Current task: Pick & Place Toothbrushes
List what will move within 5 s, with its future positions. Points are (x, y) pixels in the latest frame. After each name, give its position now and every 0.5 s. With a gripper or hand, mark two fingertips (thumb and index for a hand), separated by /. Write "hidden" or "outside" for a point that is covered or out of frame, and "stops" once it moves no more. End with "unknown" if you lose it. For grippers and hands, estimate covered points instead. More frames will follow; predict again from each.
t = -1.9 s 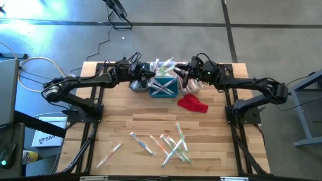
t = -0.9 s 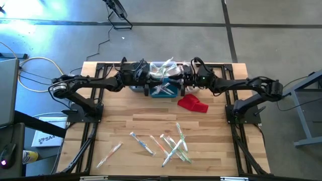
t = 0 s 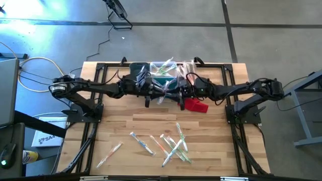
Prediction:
robot's right gripper: (166, 96)/(166, 92) (165, 98)/(166, 94) (165, 94)/(165, 91) (165, 93)/(165, 89) (162, 92)/(163, 89) (162, 91)/(162, 90) (162, 91)/(162, 90) (162, 91)/(162, 90) (162, 91)/(162, 90) (162, 91)/(162, 91) (163, 88)/(163, 88)

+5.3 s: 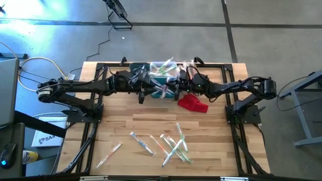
robot's left gripper: (156, 86)/(156, 90) (155, 86)/(156, 90) (154, 84)/(155, 88) (154, 85)/(155, 89) (154, 85)/(155, 89) (154, 86)/(155, 89) (154, 86)/(155, 89) (154, 86)/(155, 89) (153, 88)/(154, 91) (149, 92)/(151, 95) (149, 92)/(150, 96)
robot's right gripper: (164, 82)/(164, 82) (169, 77)/(169, 77) (161, 78)/(161, 78) (162, 82)/(162, 81) (161, 83)/(163, 78) (167, 77)/(167, 75) (171, 79)/(171, 79) (173, 92)/(173, 92) (176, 103)/(176, 103) (176, 108)/(176, 108) (179, 114)/(179, 114)

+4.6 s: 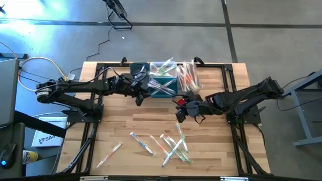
robot's right gripper: (177, 108)/(177, 108) (178, 119)/(179, 119) (178, 130)/(178, 129) (180, 128)/(182, 127) (176, 128)/(180, 126) (176, 130)/(180, 128) (176, 130)/(179, 128) (176, 128)/(178, 127) (177, 129)/(177, 129) (175, 132)/(175, 132) (174, 127)/(174, 127)

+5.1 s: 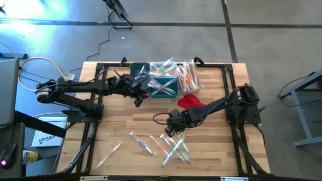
wrapped green toothbrush: (181, 139) (181, 139) (181, 139) (181, 139) (180, 139) (179, 138) (178, 138) (175, 124) (173, 99) (171, 79) (170, 69)
robot's left gripper: (147, 93)/(148, 97) (147, 93)/(148, 97) (147, 93)/(148, 97) (146, 94)/(148, 97) (146, 94)/(148, 97) (146, 94)/(148, 97) (146, 94)/(148, 97) (145, 94)/(147, 97) (145, 94)/(147, 97) (146, 94)/(148, 97) (147, 86)/(149, 89)
robot's right gripper: (174, 127)/(174, 127) (173, 128)/(177, 125) (172, 130)/(176, 127) (173, 131)/(176, 128) (174, 130)/(175, 129) (174, 129)/(175, 129) (172, 131)/(173, 130) (168, 115)/(169, 115) (168, 90)/(168, 90) (166, 68)/(167, 68) (167, 59)/(167, 59)

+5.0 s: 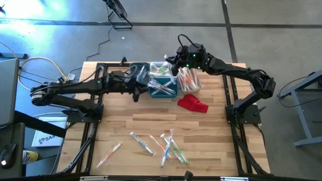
wrapped green toothbrush: (170, 69) (168, 62) (166, 61) (163, 63) (163, 67) stops
human hand: outside outside outside outside (171, 172)/(176, 164) (170, 170)/(174, 162) (169, 170)/(173, 161) (170, 173)/(174, 165) (171, 177)/(175, 171) (166, 180)/(170, 177) outside
robot's left gripper: (147, 86)/(149, 89) (135, 77)/(137, 81) (127, 77)/(128, 81) (123, 77)/(125, 81) stops
robot's right gripper: (167, 59)/(167, 59) (164, 54)/(164, 54) (157, 50)/(157, 49) (156, 58)/(156, 58) (157, 65)/(157, 65) (157, 67)/(157, 66) (156, 67)/(157, 62) (162, 70)/(163, 65) (158, 65)/(159, 62) (150, 62)/(150, 59) (148, 73)/(149, 71)

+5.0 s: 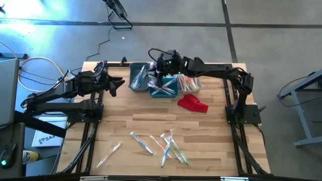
robot's left gripper: (123, 78)/(125, 81) (132, 83)/(135, 84) (138, 102)/(140, 104) (124, 126)/(126, 129) (117, 135)/(119, 138) (117, 137)/(119, 140) (117, 148)/(119, 151) (110, 156)/(112, 160) (109, 157)/(112, 159) (110, 150)/(113, 153) (111, 150)/(114, 153)
robot's right gripper: (148, 73)/(149, 71) (153, 85)/(153, 83) (156, 84)/(156, 82) (152, 82)/(152, 80) (149, 94)/(150, 92) (151, 96)/(152, 94) stops

